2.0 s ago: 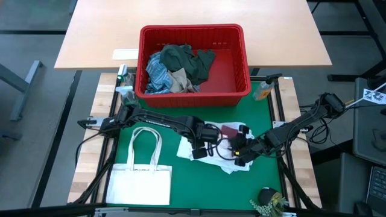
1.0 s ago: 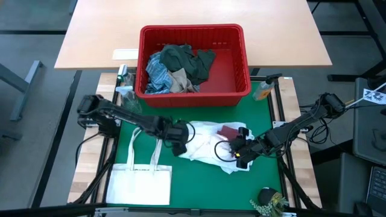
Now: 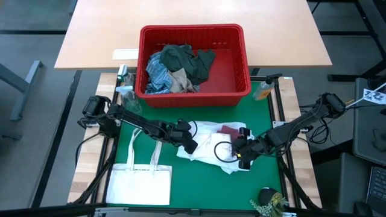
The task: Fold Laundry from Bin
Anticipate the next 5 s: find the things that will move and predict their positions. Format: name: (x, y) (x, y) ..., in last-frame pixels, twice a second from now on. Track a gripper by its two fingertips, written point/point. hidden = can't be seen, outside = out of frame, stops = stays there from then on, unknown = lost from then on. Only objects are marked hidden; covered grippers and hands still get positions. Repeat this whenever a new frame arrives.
robot's left gripper: (189, 137)/(192, 140) (187, 140)/(191, 143) (191, 142)/(194, 145) (192, 145)/(193, 146) (194, 145)/(194, 145) (193, 144)/(195, 146) (194, 145)/(194, 145) (209, 148)/(209, 148) (217, 140)/(217, 140) (224, 140)/(224, 140) (236, 143)/(236, 143)

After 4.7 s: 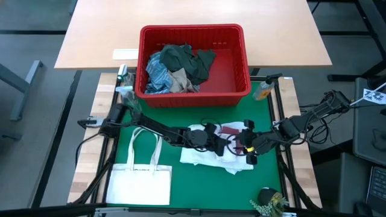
robot's left gripper: (230, 142)/(230, 142) (235, 142)/(235, 142) (235, 140)/(237, 143) (239, 145)/(240, 149) (236, 144)/(236, 148) (225, 160)/(226, 163) (222, 157)/(222, 160) (219, 158)/(220, 161) (221, 160)/(221, 164) (223, 144)/(224, 148) (221, 140)/(222, 143)
robot's right gripper: (233, 148)/(233, 140) (234, 148)/(234, 141) (234, 148)/(234, 141) (235, 149)/(234, 142) (235, 151)/(235, 144) (235, 165)/(234, 157) (234, 165)/(234, 158) (237, 162)/(237, 155) (242, 162)/(241, 155) (234, 148)/(235, 141) (234, 144)/(235, 138)

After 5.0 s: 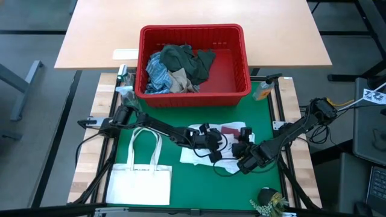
robot's left gripper: (221, 140)/(222, 143) (222, 140)/(223, 143) (221, 154)/(222, 158) (218, 156)/(219, 160) (220, 152)/(221, 156) (214, 120)/(215, 123) (205, 96)/(207, 100) (196, 79)/(199, 82) (185, 68)/(193, 74) (163, 80)/(171, 83) (163, 82)/(170, 85)
robot's right gripper: (234, 144)/(235, 138) (235, 147)/(235, 140) (232, 168)/(231, 160) (232, 168)/(232, 161) (230, 173)/(229, 166) stops

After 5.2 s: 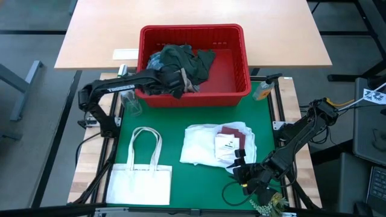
blue striped cloth: (160, 73) (160, 73) (160, 74) (164, 78) (176, 82) (177, 104) (180, 115) (184, 118) (186, 119) stops
dark green garment: (188, 63) (188, 63) (188, 63) (191, 62) stops
beige garment: (180, 81) (180, 81) (180, 81) (183, 81) (188, 78) stops
robot's left gripper: (164, 83)/(171, 86) (168, 85)/(172, 87) (174, 86)/(174, 86) (187, 56)/(187, 56) (187, 35)/(187, 35) (176, 74)/(176, 74) (202, 128)/(202, 128) (234, 154)/(234, 154) (239, 158)/(239, 158) (239, 157)/(239, 160) (229, 150)/(228, 159)
robot's right gripper: (228, 175)/(227, 168) (228, 175)/(227, 167) (228, 175)/(227, 167) (228, 175)/(227, 167) (227, 170)/(226, 162) (229, 152)/(230, 144) (231, 144)/(233, 136) (229, 154)/(230, 145) (225, 154)/(226, 144) (223, 155)/(223, 154) (231, 157)/(231, 157)

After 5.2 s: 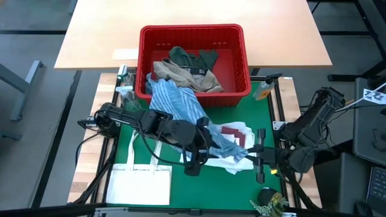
robot's left gripper: (220, 149)/(219, 158) (203, 150)/(203, 156) stops
robot's right gripper: (237, 153)/(237, 153) (246, 137)/(246, 136) (246, 137)/(246, 137) (247, 130)/(250, 125) (249, 115)/(252, 110) (255, 130)/(255, 124) (237, 153)/(237, 146) (212, 161)/(213, 155) (203, 152)/(204, 146) (202, 148)/(203, 143) (203, 150)/(203, 149)

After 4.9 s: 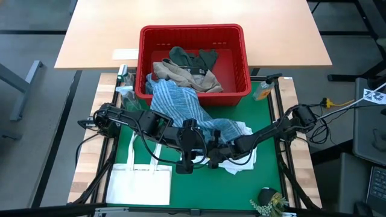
blue striped cloth: (194, 121) (195, 122) (195, 123) (198, 128) (199, 130) (199, 130) (199, 130) (199, 129) (205, 121) (213, 110) (220, 98)
robot's left gripper: (203, 149)/(203, 155) (182, 140)/(183, 146) (181, 139)/(181, 145) (186, 115)/(187, 121) (192, 114)/(192, 120) (191, 100)/(192, 105) (187, 86)/(188, 91) (185, 82)/(186, 87) (186, 85)/(186, 85) (178, 79)/(178, 79) (167, 49)/(167, 49)
robot's right gripper: (203, 147)/(203, 147) (208, 152)/(208, 152) (234, 157)/(234, 157) (250, 170)/(250, 170) (250, 169)/(250, 169) (251, 171)/(251, 171) (252, 172)/(252, 172) (252, 172)/(252, 172) (252, 171)/(252, 171) (258, 145)/(258, 145) (290, 86)/(290, 86)

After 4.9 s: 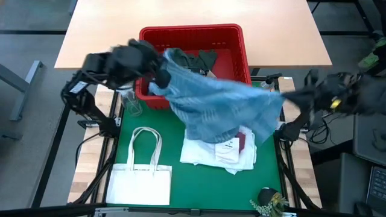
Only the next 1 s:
blue striped cloth: (219, 102) (227, 83) (234, 64)
robot's left gripper: (169, 56)/(169, 56) (167, 28)/(167, 28) (164, 19)/(164, 19)
robot's right gripper: (282, 98)/(282, 98) (322, 51)/(322, 51) (342, 25)/(342, 25)

